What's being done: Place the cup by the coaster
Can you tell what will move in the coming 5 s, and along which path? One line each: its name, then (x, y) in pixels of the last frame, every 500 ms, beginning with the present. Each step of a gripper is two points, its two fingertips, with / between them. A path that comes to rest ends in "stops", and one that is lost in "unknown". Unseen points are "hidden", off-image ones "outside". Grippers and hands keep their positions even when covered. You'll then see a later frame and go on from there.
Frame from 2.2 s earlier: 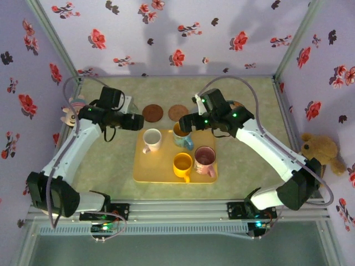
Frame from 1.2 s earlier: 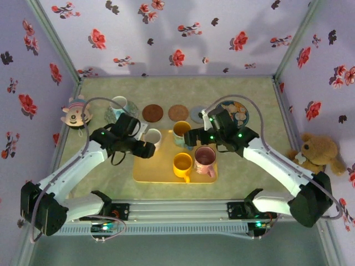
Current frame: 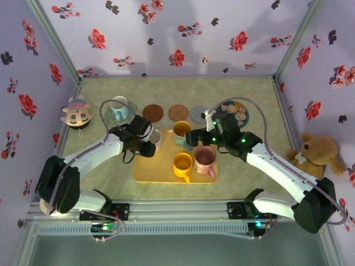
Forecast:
white mug: (152, 141) (151, 141) (150, 140) (150, 134) (149, 128) (150, 118) (151, 107) (151, 104) stops
robot's left gripper: (145, 150)/(152, 152) (145, 150)/(150, 151) (146, 150)/(150, 150) (146, 149)/(148, 149) (146, 140)/(148, 141) (145, 126)/(147, 127) (144, 114)/(146, 116) (145, 112)/(148, 113) (146, 109)/(149, 110) stops
robot's right gripper: (188, 135)/(205, 131) (188, 135)/(206, 131) (188, 135)/(206, 131) (188, 136)/(206, 130) (187, 133)/(205, 127) (182, 124)/(200, 119) stops

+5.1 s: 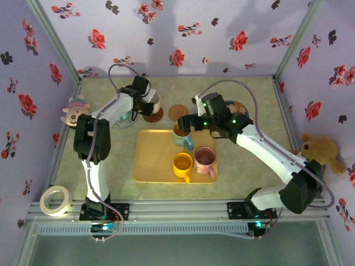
robot's left gripper: (147, 111)/(149, 111) (147, 112)/(149, 113) (146, 112)/(148, 113) (144, 113)/(149, 115) (141, 111)/(150, 114) (135, 101)/(150, 106) (132, 97)/(152, 106) (135, 118)/(152, 129) (137, 133)/(152, 147) (137, 140)/(152, 154) (136, 141)/(151, 154)
robot's right gripper: (181, 122)/(199, 117) (180, 123)/(199, 118) (181, 123)/(199, 119) (180, 124)/(199, 119) (181, 124)/(199, 119) (183, 126)/(201, 119) (188, 130)/(206, 122) (192, 137)/(210, 128) (194, 146)/(209, 138) (190, 149)/(202, 142) (186, 147)/(195, 142)

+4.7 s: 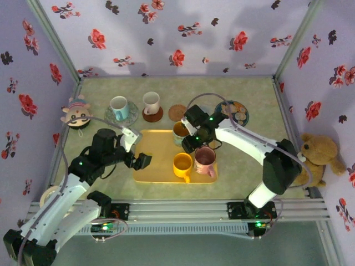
blue mug with yellow interior: (183, 135) (183, 135) (183, 135) (182, 135) (182, 135) (181, 135) (180, 133) (177, 129) (177, 125) (178, 117) (179, 109)
robot's left gripper: (137, 142)/(152, 155) (136, 141)/(150, 154) (135, 143)/(150, 156) (136, 144)/(150, 157) (136, 144)/(150, 157) (136, 144)/(150, 156) (136, 142)/(151, 154) (136, 140)/(151, 151) (136, 138)/(152, 150) (136, 135)/(152, 146) (137, 132)/(154, 142)
robot's right gripper: (188, 149)/(198, 142) (185, 147)/(194, 142) (186, 148)/(193, 144) (186, 147)/(191, 145) (187, 146)/(190, 144) (187, 146)/(190, 144) (184, 140)/(187, 139) (181, 134)/(184, 132) (182, 131)/(185, 129) (181, 121)/(185, 120) (183, 114)/(186, 112)

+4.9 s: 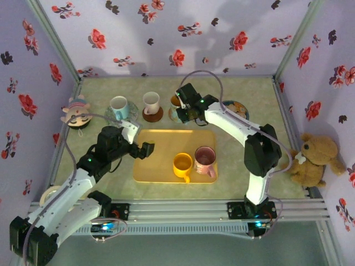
robot's left gripper: (137, 132)/(153, 142) (139, 132)/(155, 142) (140, 131)/(156, 141) (140, 131)/(156, 141) (140, 131)/(156, 141) (140, 132)/(156, 142) (140, 132)/(156, 143) (141, 129)/(157, 140) (144, 123)/(160, 135) (144, 126)/(159, 140) (147, 131)/(160, 146)
robot's right gripper: (183, 115)/(186, 113) (180, 112)/(184, 111) (183, 110)/(186, 109) (181, 110)/(185, 109) (182, 111)/(185, 110) (182, 112)/(185, 111) (180, 113)/(187, 111) (177, 112)/(191, 109) (181, 110)/(200, 106) (195, 125)/(215, 120) (205, 139)/(226, 135)

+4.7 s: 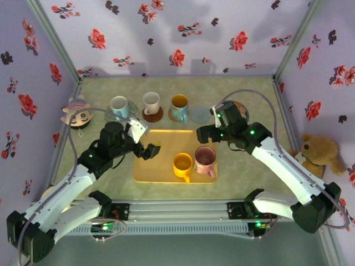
pink mug: (205, 161) (205, 161) (205, 161) (205, 161) (205, 161) (205, 161) (205, 161) (206, 159) (205, 155) (201, 137) (199, 122)
robot's left gripper: (146, 128)/(160, 143) (147, 133)/(160, 148) (149, 142)/(160, 160) (154, 149)/(164, 167) (156, 151)/(167, 169) (157, 150)/(168, 168) (156, 150)/(167, 168) (156, 149)/(167, 166) (155, 147)/(167, 164) (157, 139)/(170, 156) (158, 132)/(172, 149)
robot's right gripper: (201, 133)/(221, 128) (206, 146)/(226, 141) (205, 163)/(225, 156) (208, 172)/(223, 167) (205, 172)/(217, 168) (207, 171)/(214, 169) (207, 172)/(214, 169) (208, 170)/(212, 169) (208, 167)/(211, 166) (203, 150)/(207, 149) (203, 131)/(206, 130)

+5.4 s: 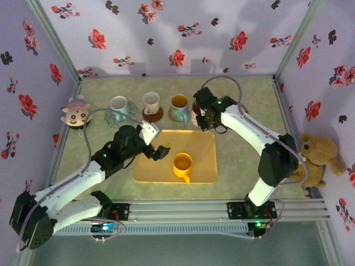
pink mug: (201, 114) (202, 107) stops
robot's left gripper: (155, 129)/(169, 144) (158, 127)/(172, 142) (157, 126)/(171, 141) (156, 128)/(169, 143) (155, 129)/(169, 144) (155, 130)/(169, 145) (154, 130)/(168, 145) (149, 129)/(163, 146) (144, 138)/(157, 156) (147, 149)/(158, 168) (148, 155)/(158, 174)
robot's right gripper: (205, 125)/(209, 124) (205, 117)/(209, 116) (205, 117)/(209, 116) (203, 116)/(207, 116) (203, 116)/(207, 116) (201, 116)/(208, 114) (196, 112)/(212, 109) (197, 108)/(217, 105) (197, 136)/(217, 127) (195, 162)/(213, 151) (189, 176)/(206, 166)

